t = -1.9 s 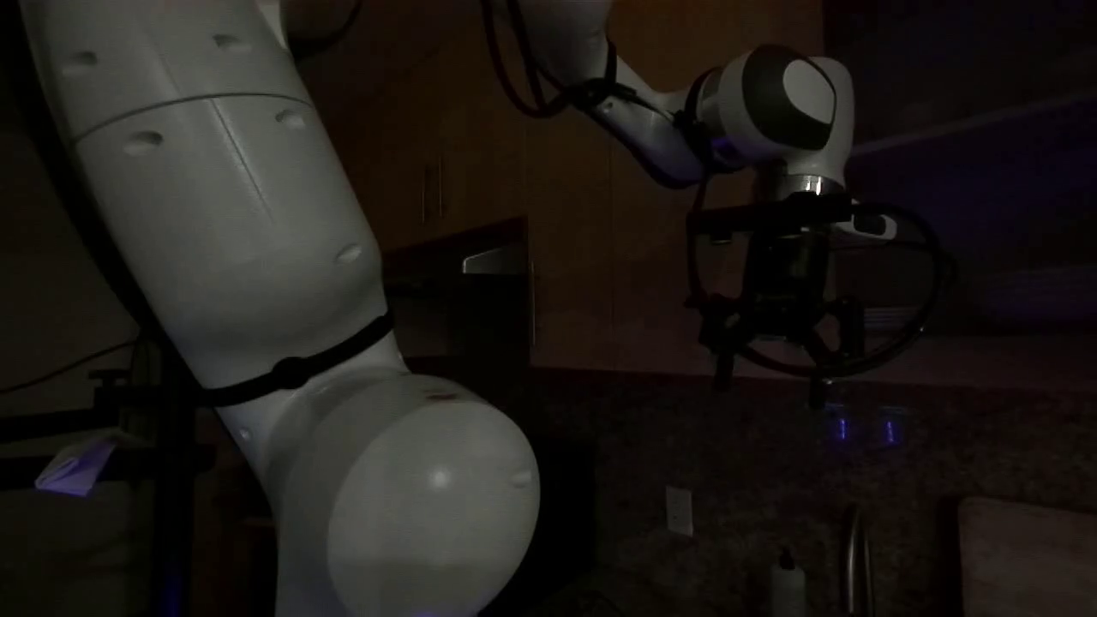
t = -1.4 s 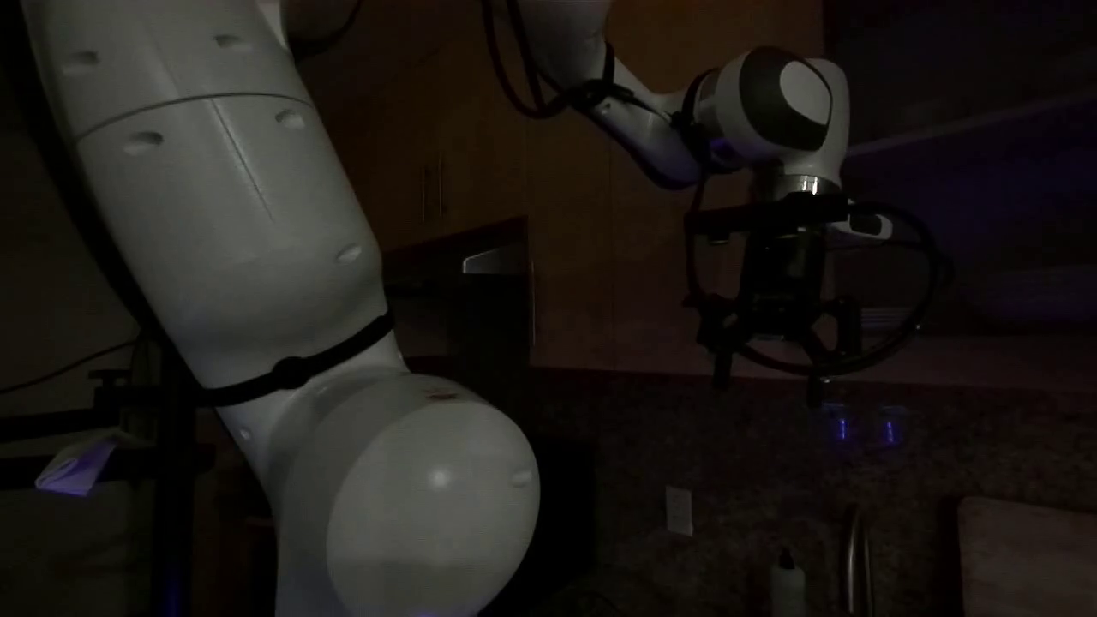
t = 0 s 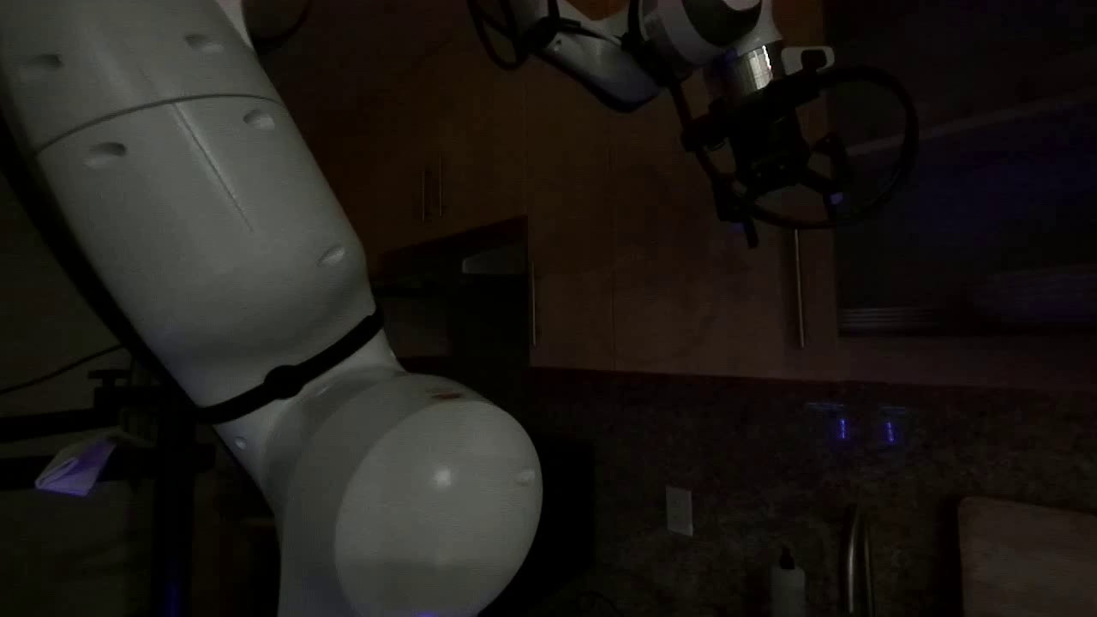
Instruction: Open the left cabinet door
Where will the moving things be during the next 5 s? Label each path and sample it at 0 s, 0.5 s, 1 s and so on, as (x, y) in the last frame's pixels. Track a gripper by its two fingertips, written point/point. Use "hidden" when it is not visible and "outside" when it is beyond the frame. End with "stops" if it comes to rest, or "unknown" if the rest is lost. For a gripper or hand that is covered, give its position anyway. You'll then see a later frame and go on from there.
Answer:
black robot gripper: (754, 247)/(838, 226) (753, 255)/(833, 241) (751, 263)/(828, 256) (749, 267)/(821, 268) (745, 269)/(812, 277) (744, 271)/(806, 285) (753, 274)/(808, 288) (758, 275)/(809, 290) (756, 274)/(807, 288) (750, 277)/(804, 282) (759, 267)/(811, 271)

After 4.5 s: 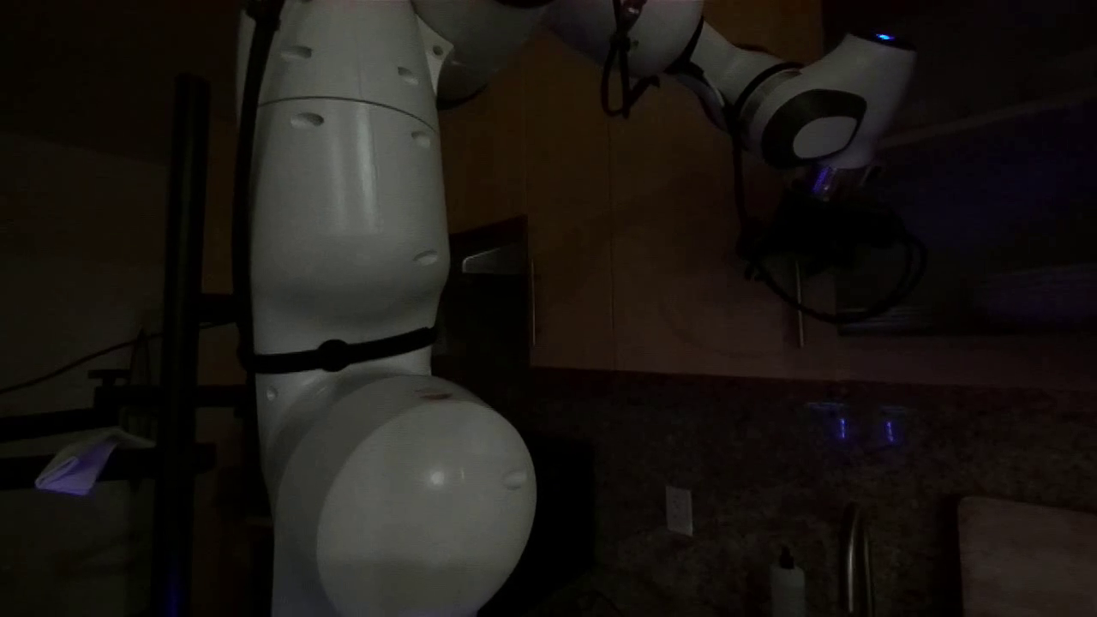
black robot gripper: (749, 278)/(804, 283) (759, 268)/(810, 272) (771, 265)/(805, 267) (783, 262)/(799, 264) (784, 262)/(794, 264) (779, 260)/(789, 262) (774, 261)/(784, 262) (770, 262)/(781, 264) (767, 267)/(777, 268) (759, 279)/(770, 280) (752, 290)/(763, 291)

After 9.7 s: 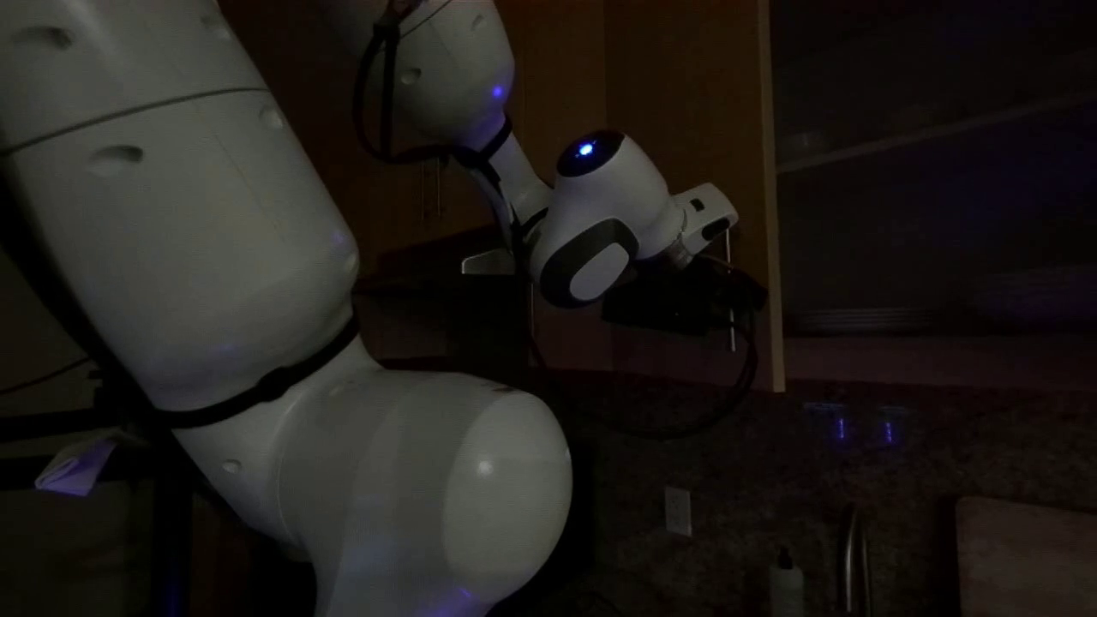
wooden cabinet door with metal handle: (694, 189) (694, 189) (693, 189) (692, 189) (692, 189) (692, 189) (687, 189) (680, 190) (670, 191) (657, 193) (644, 194)
black robot gripper: (737, 303)/(747, 305) (736, 303)/(747, 305) (736, 303)/(746, 305) (735, 303)/(746, 305) (735, 303)/(746, 305) (732, 303)/(742, 304) (725, 302)/(735, 303) (714, 302)/(724, 303) (698, 303)/(708, 304) (677, 304)/(687, 307) (653, 305)/(662, 308)

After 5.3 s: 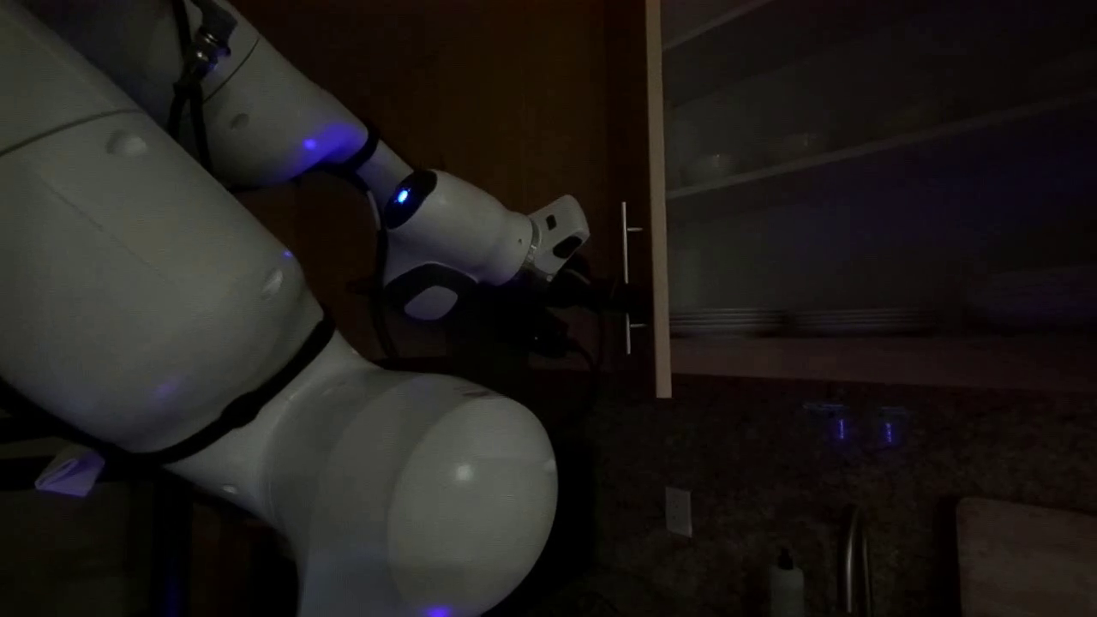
wooden cabinet door with metal handle: (638, 194) (628, 194) (618, 195) (611, 195) (609, 195) (609, 195) (609, 195) (615, 195) (621, 195) stops
black robot gripper: (641, 305)/(650, 308) (625, 307)/(632, 311) (610, 309)/(615, 314) (601, 311)/(606, 316) (598, 312)/(603, 317) (598, 312)/(603, 317) (598, 312)/(603, 317) (605, 312)/(611, 317) (611, 313)/(618, 318) stops

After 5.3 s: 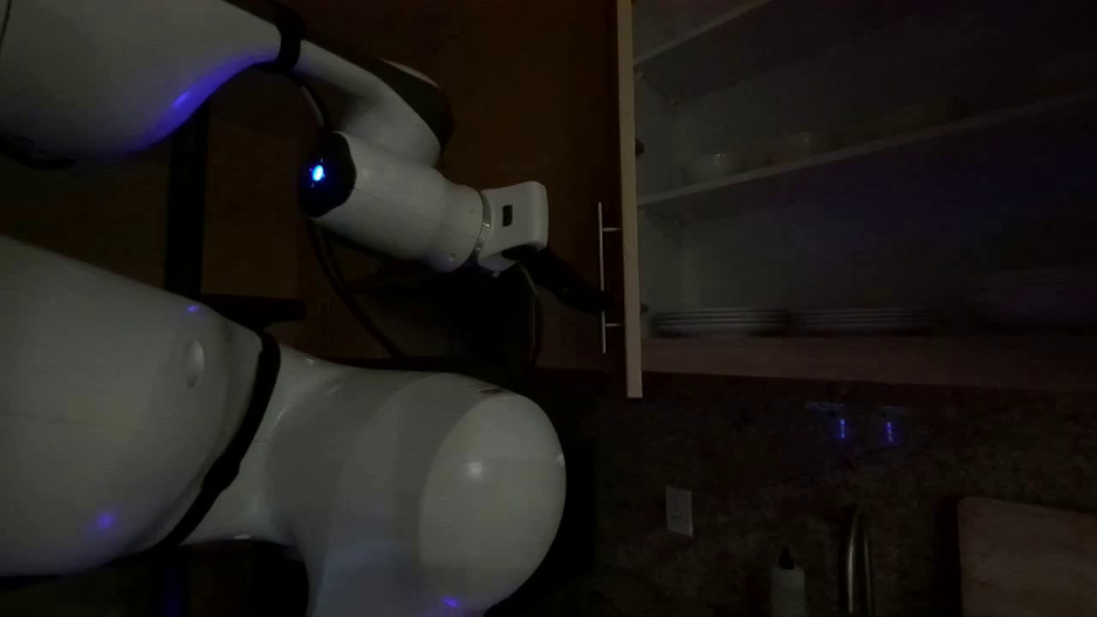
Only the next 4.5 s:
black robot gripper: (612, 307)/(619, 312) (612, 292)/(624, 296) (641, 266)/(660, 262) (667, 232)/(691, 221) (709, 227)/(734, 213) (737, 243)/(762, 233) (742, 253)/(765, 249) (737, 249)/(756, 252) (739, 248)/(757, 253) (746, 238)/(763, 243)

